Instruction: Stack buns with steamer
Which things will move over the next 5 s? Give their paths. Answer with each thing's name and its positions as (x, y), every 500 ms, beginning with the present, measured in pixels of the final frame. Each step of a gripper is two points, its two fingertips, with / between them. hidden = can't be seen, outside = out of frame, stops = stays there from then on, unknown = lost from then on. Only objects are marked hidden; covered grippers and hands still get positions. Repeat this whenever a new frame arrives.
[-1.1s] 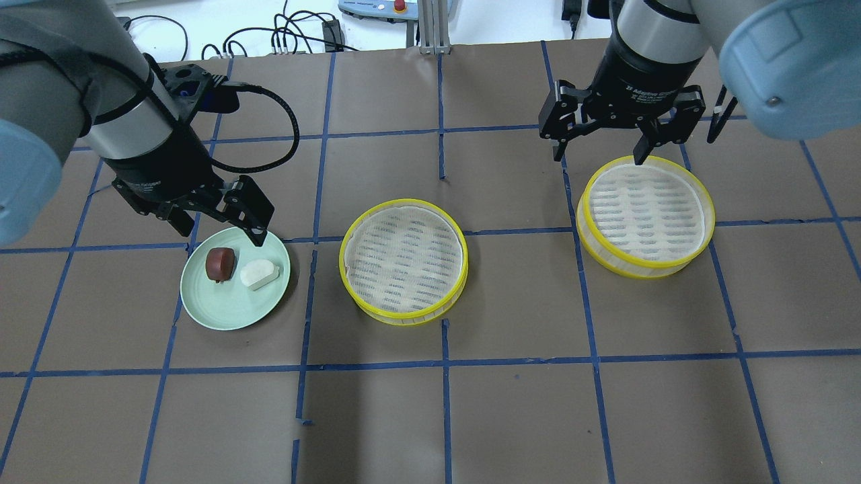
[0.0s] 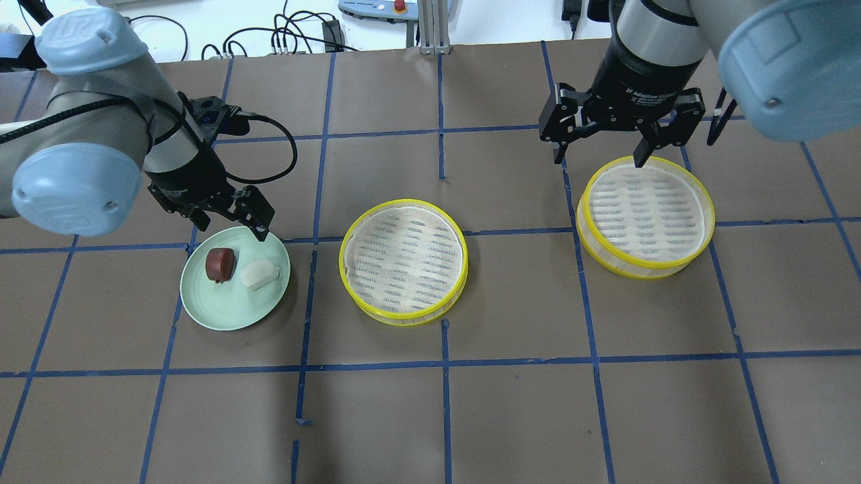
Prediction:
white bun: (260, 274) (260, 274) (260, 274) (260, 274) (254, 268) (279, 235) (350, 238) hidden hidden (406, 216) (406, 216)
robot's left gripper: (212, 231)/(266, 240) (235, 251)/(283, 259) (230, 264)/(277, 273) (241, 266)/(278, 273) (258, 262)/(265, 263) (283, 226)/(286, 226) (374, 235)/(378, 234) (380, 251)/(412, 242) (307, 216)/(357, 212) (217, 221)/(261, 226) (212, 244)/(252, 249)
robot's right gripper: (559, 157)/(633, 161) (560, 157)/(633, 161) (560, 157)/(633, 161) (561, 157)/(635, 162) (563, 155)/(637, 160) (576, 175)/(649, 177) (655, 203)/(722, 203) (707, 205)/(760, 202) (700, 207)/(743, 204) (702, 215)/(728, 213) (714, 207)/(719, 206)

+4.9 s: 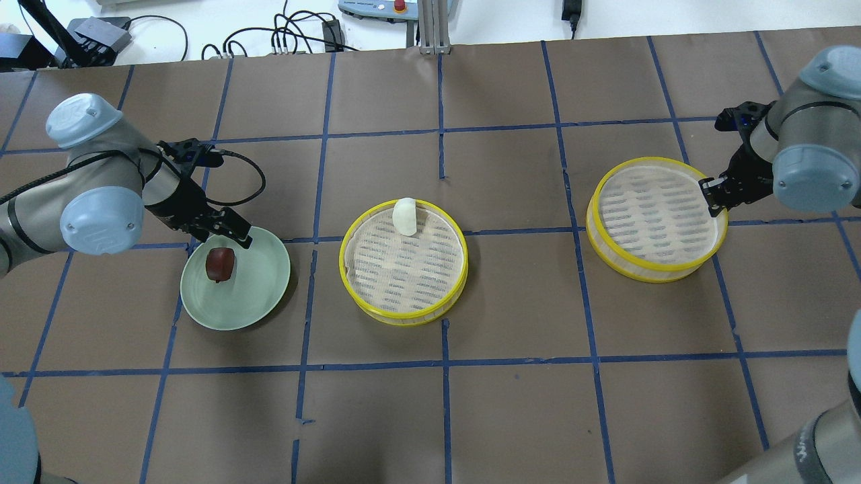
brown bun: (221, 263) (221, 268) (222, 273) (221, 269) (242, 249) (289, 228) (343, 223) (383, 211) stops
yellow-rimmed steamer tray: (657, 219) (576, 207) (495, 198) (414, 232) (403, 243) stops
robot's left gripper: (211, 242)/(251, 247) (214, 246)/(252, 251) (223, 266)/(235, 268) (225, 262)/(229, 263) (239, 235)/(243, 235) (291, 220)/(294, 220) (346, 217)/(349, 216) (351, 219)/(381, 210) (295, 192)/(349, 187) (208, 182)/(268, 188) (163, 201)/(233, 208)
robot's right gripper: (714, 210)/(718, 210) (680, 190)/(684, 189) (558, 198)/(563, 199) (480, 237)/(485, 237) (468, 248)/(473, 249) (465, 254)/(470, 254) (455, 252)/(485, 253) (487, 212)/(546, 215) (541, 177)/(615, 180) (560, 166)/(641, 167) (564, 165)/(646, 162)

